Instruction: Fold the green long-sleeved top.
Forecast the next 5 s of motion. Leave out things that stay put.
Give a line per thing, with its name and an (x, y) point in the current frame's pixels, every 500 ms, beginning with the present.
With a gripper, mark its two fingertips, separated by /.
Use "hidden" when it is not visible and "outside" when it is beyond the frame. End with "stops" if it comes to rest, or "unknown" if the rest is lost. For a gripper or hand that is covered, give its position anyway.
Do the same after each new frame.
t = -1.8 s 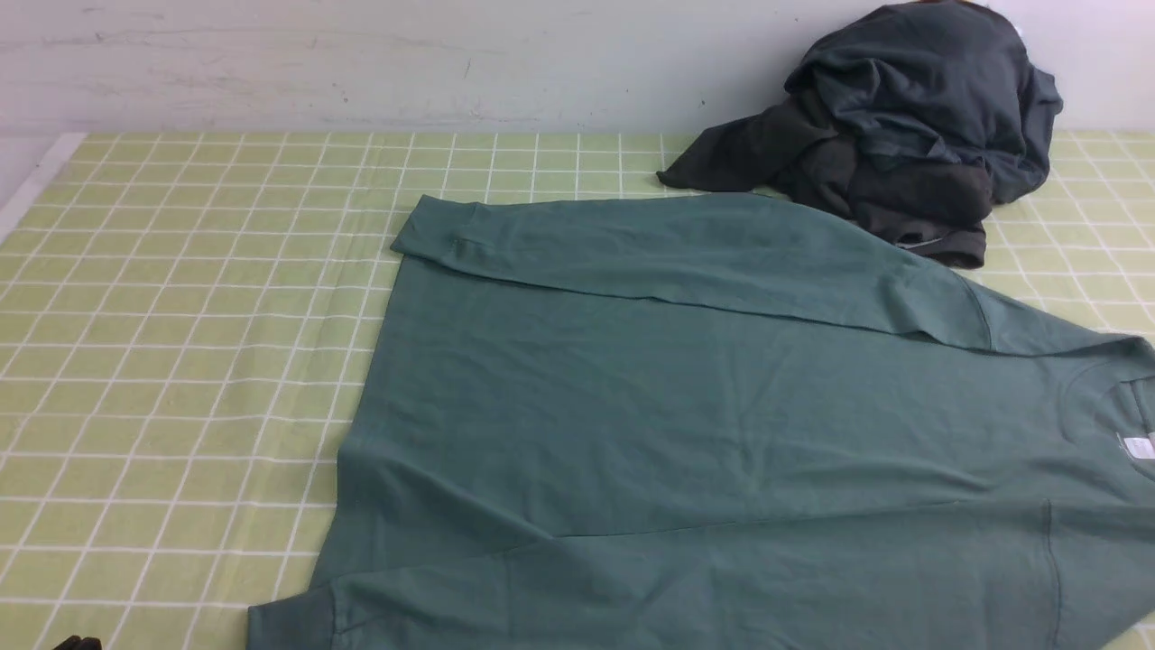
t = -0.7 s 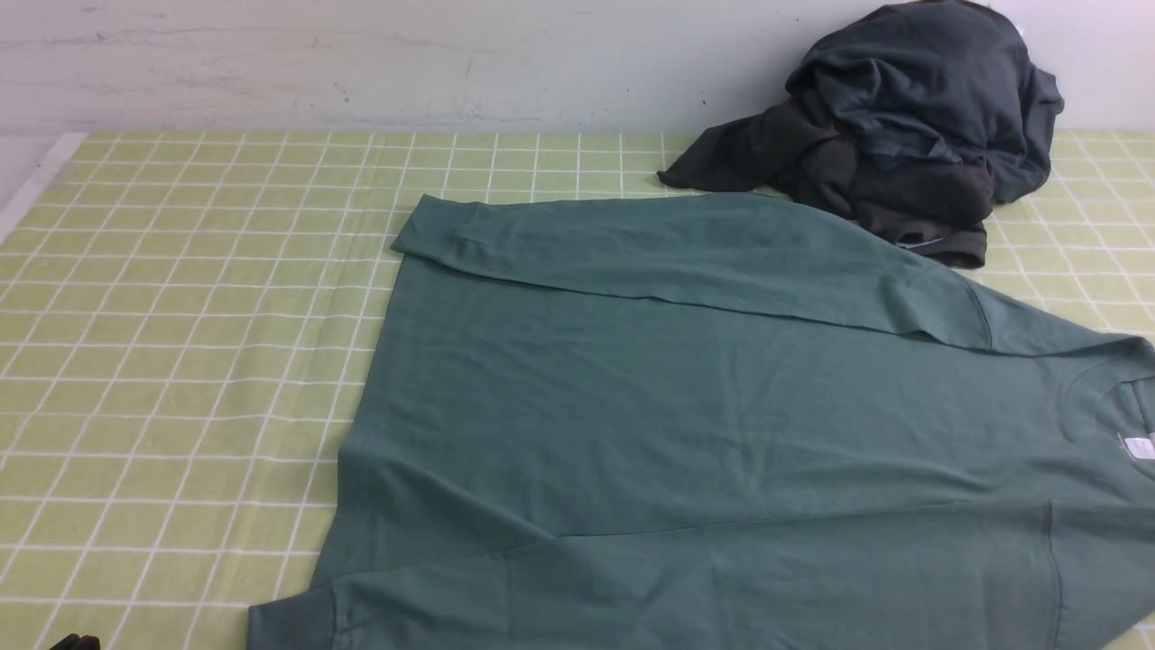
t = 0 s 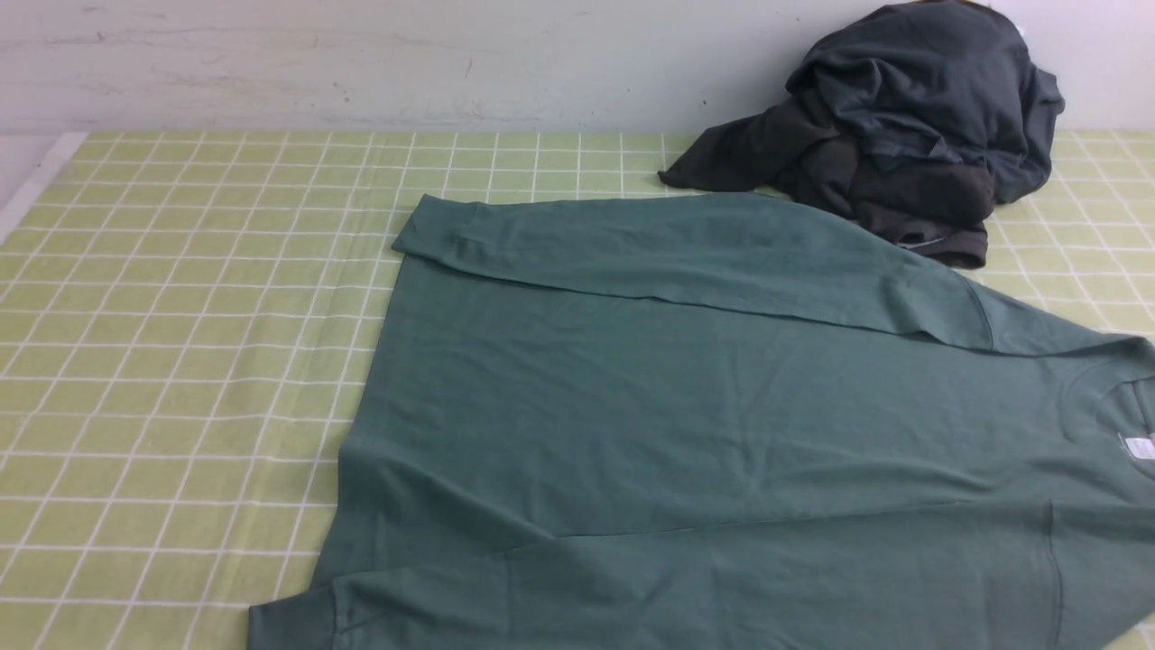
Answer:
robot's left gripper: outside outside (188, 513)/(193, 513) (240, 585)/(297, 586) (274, 599)/(281, 599) (343, 254)/(348, 255) (409, 243)/(436, 249) (405, 236)/(446, 238) (421, 209)/(422, 209) (350, 278)/(351, 278) (280, 420)/(329, 432)
robot's right gripper: outside outside outside (1053, 547)/(1053, 547) (1036, 532)/(1036, 532) (1037, 525)/(1037, 525) (1038, 523)/(1038, 523) (1054, 517)/(1054, 517) (1057, 517)/(1057, 517) (1048, 515)/(1048, 515) (1038, 521)/(1038, 521)

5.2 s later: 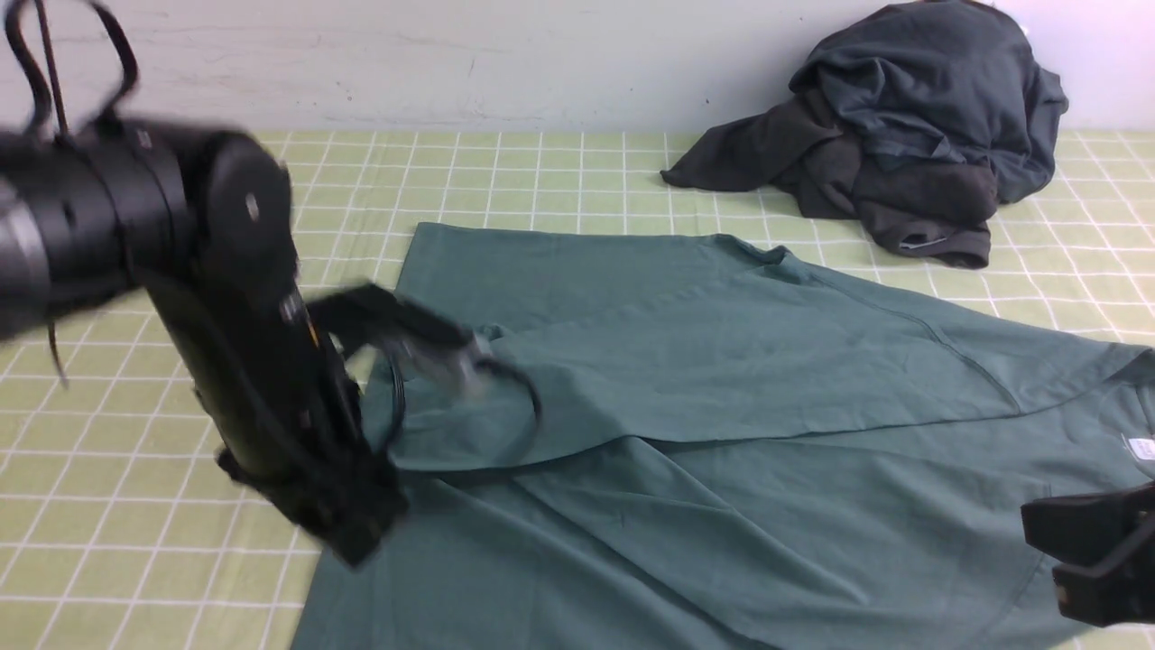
green long-sleeved top: (713, 460) (713, 460) (713, 459) (713, 459) (713, 459) (711, 432) (710, 378) (708, 354) (707, 330) stops
robot's left gripper: (306, 510)/(352, 542) outside (324, 643)/(325, 644) (328, 642)/(329, 643) (341, 648)/(342, 648) outside (341, 314)/(342, 315) (418, 224)/(419, 224) (432, 197)/(433, 197) (345, 193)/(399, 203) (340, 141)/(341, 141)
robot's right gripper: (1037, 524)/(1037, 524) (1030, 525)/(1030, 525) (972, 477)/(972, 477) (1076, 585)/(1081, 536) (1100, 631)/(1089, 591) (1088, 600)/(1088, 599) (1075, 340)/(1076, 340) (1005, 284)/(1006, 283) (961, 277)/(962, 277) (943, 214)/(972, 207) (738, 318)/(738, 318)

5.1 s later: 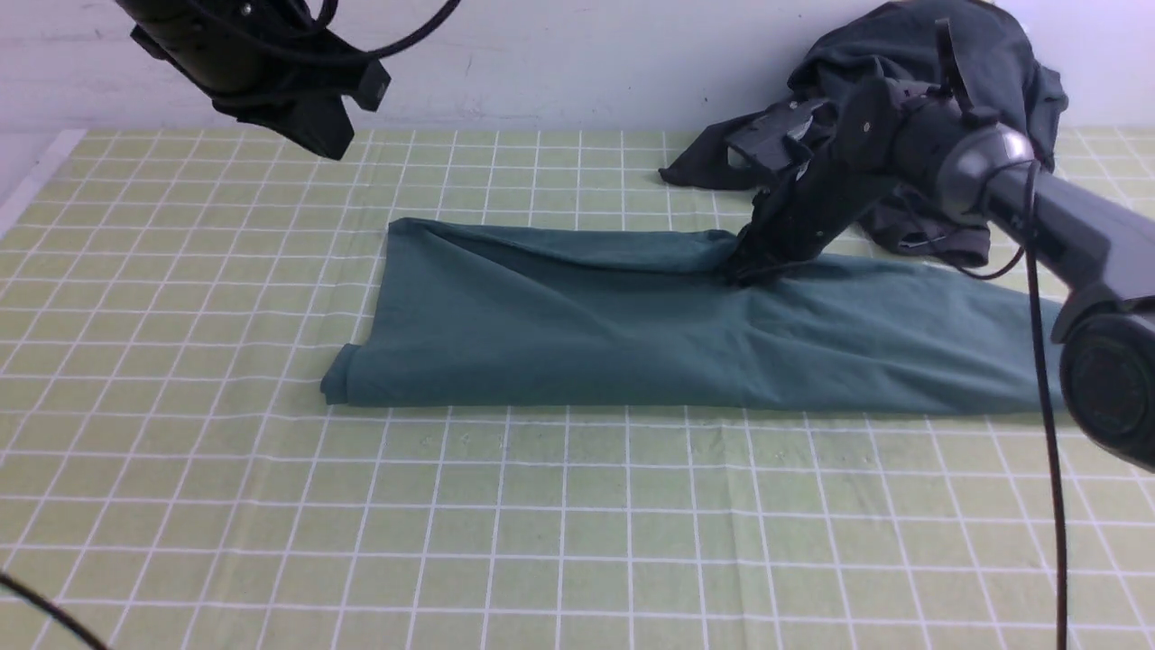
green long-sleeved top: (704, 329) (704, 327) (704, 327) (716, 326) (786, 324) (700, 331) (661, 334) stops
robot's left gripper: (345, 146)/(345, 146) (143, 487)/(143, 487) (154, 595)/(154, 595) (166, 581)/(166, 581) (171, 591)/(171, 591) (177, 584)/(178, 584) (177, 595)/(177, 596) (178, 583)/(178, 583) (179, 571)/(179, 571) (180, 561)/(180, 561) (180, 561)/(180, 561)
robot's right gripper: (739, 285)/(739, 285) (975, 154)/(992, 152) (1116, 363)/outside (1123, 413)/outside outside (572, 218)/(578, 217) (505, 254)/(536, 252) (457, 338)/(457, 338) outside (1030, 54)/(1030, 54) (848, 602)/(848, 602)

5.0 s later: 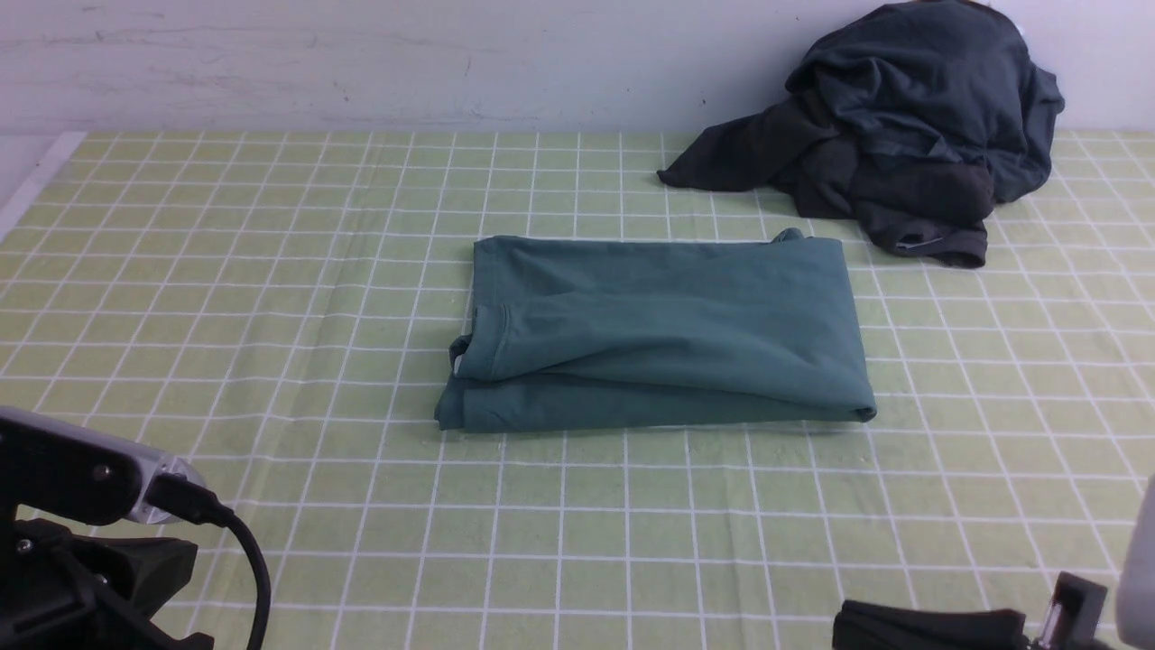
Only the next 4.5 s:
robot's left gripper: (180, 561)/(180, 561) (180, 561)/(180, 561) (180, 561)/(180, 561) (180, 561)/(180, 561) (180, 561)/(180, 561) (155, 627)/(155, 627) (68, 633)/(68, 633) outside stops
robot's right gripper: (848, 602)/(848, 602) (943, 600)/(943, 600) outside outside stops

